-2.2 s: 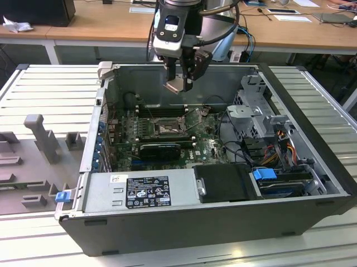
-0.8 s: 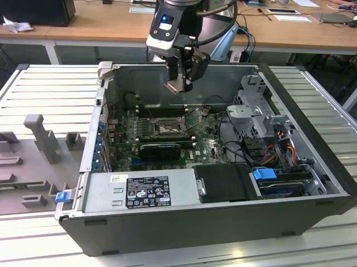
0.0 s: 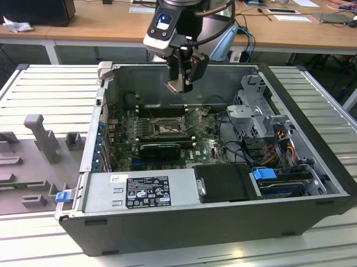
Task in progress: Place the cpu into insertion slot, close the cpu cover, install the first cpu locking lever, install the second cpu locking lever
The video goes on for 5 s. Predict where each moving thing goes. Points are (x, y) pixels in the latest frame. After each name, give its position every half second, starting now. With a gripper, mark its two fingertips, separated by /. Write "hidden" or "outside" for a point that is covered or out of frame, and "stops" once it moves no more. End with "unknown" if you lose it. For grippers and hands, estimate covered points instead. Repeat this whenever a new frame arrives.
gripper: (186, 92)/(175, 82) (186, 93)/(176, 82) (186, 94)/(176, 83) (185, 95)/(176, 84) (185, 96)/(176, 85) (185, 96)/(176, 85) (185, 96)/(177, 85) (185, 97)/(177, 86) (185, 98)/(178, 87) stops

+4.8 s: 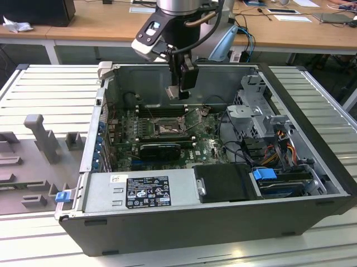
silver CPU chip: (177, 92) (177, 92) (176, 93) (176, 94) (176, 95) (176, 96) (176, 97) (176, 98) (176, 100) (176, 101) (175, 104)
gripper: (183, 99)/(177, 88) (182, 100)/(177, 88) (182, 101)/(177, 89) (182, 102)/(177, 90) (182, 103)/(177, 91) (182, 104)/(177, 92) (181, 104)/(177, 92) (181, 105)/(177, 93) (181, 106)/(177, 94) (181, 107)/(177, 96) (179, 111)/(176, 99)

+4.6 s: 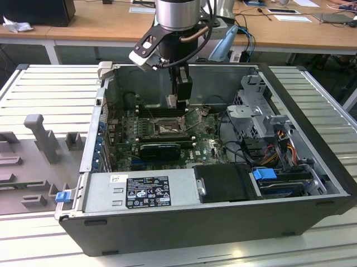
silver CPU chip: (176, 101) (175, 104) (173, 108) (172, 111) (172, 113) (171, 113) (170, 115) (170, 117) (170, 118) stops
gripper: (181, 108)/(177, 96) (178, 112)/(175, 100) (177, 116)/(174, 104) (177, 118)/(174, 106) (176, 121)/(174, 109) (175, 121)/(173, 109) (174, 123)/(172, 111) (174, 125)/(172, 113) (173, 126)/(171, 115) stops

